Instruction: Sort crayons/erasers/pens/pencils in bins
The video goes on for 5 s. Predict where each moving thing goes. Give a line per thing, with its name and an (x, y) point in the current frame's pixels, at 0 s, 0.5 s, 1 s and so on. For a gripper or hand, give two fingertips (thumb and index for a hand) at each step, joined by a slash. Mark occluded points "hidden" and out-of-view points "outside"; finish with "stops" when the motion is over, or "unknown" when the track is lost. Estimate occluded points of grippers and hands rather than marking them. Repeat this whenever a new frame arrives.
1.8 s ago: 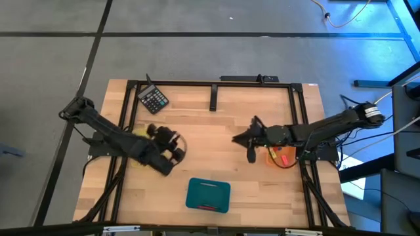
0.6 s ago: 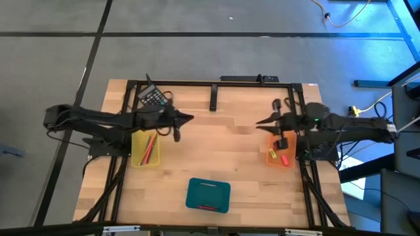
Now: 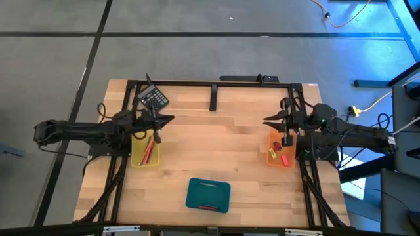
robot's left gripper: (175, 117)/(175, 117) (170, 120)/(170, 120) (167, 120)/(167, 120) (167, 120)/(167, 120) (165, 121)/(165, 121) (165, 122)/(165, 122) (165, 120)/(165, 120) (165, 119)/(165, 119) (165, 122)/(165, 122) stops
robot's right gripper: (264, 122)/(263, 119) (267, 120)/(267, 117) (266, 124)/(266, 121) (269, 122)/(269, 120) (272, 124)/(271, 121) (267, 126)/(267, 124) (264, 122)/(264, 122) (261, 130)/(261, 130) (259, 130)/(259, 129) (258, 127)/(258, 126) (256, 131)/(256, 130)

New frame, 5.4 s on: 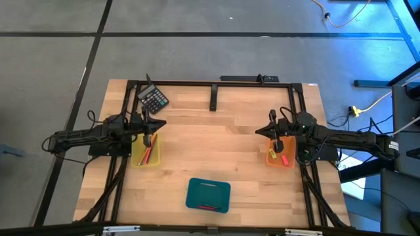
black computer mouse: (417, 222) (417, 222) (417, 222) (417, 222) (410, 216) (401, 209) (406, 213) (403, 212) (404, 218) (410, 214) (412, 214)
human hand: outside outside outside outside outside (398, 222)/(416, 207) (401, 225)/(417, 214) (397, 214)/(406, 199) (399, 221)/(404, 207) (402, 214)/(404, 204) (403, 215)/(406, 205)

